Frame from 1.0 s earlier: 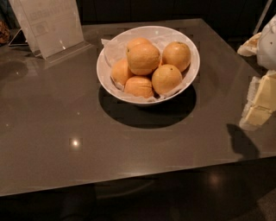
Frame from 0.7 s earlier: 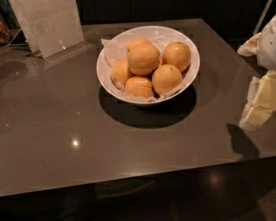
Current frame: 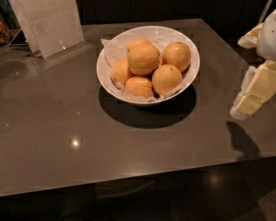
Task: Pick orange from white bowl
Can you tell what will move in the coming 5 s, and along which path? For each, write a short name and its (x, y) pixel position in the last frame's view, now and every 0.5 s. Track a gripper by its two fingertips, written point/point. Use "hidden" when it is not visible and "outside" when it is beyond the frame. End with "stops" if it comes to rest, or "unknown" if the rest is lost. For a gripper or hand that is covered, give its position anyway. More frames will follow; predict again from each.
robot gripper: (236, 115)/(239, 43) (219, 95)/(229, 33) (209, 84)/(221, 28) (203, 81)/(215, 28) (190, 73)/(202, 27) (178, 67)/(185, 36) (177, 62)/(181, 44) (164, 65)/(169, 38) (154, 60)/(157, 35) (147, 61)/(149, 37) (143, 66)/(145, 41)

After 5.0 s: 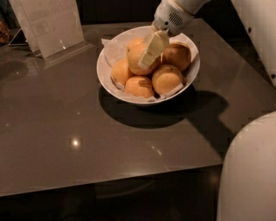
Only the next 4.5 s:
orange: (144, 59) (144, 59) (144, 59) (144, 59) (144, 59) (144, 59) (150, 54) (162, 47) (181, 42) (182, 54)
robot gripper: (143, 66)/(145, 41) (141, 70)/(144, 45) (139, 71)/(143, 46) (139, 71)/(143, 47) (139, 70)/(143, 47) (140, 70)/(144, 48) (145, 65)/(151, 41) (156, 59)/(163, 33) (176, 54)/(183, 26) (177, 64)/(186, 38)

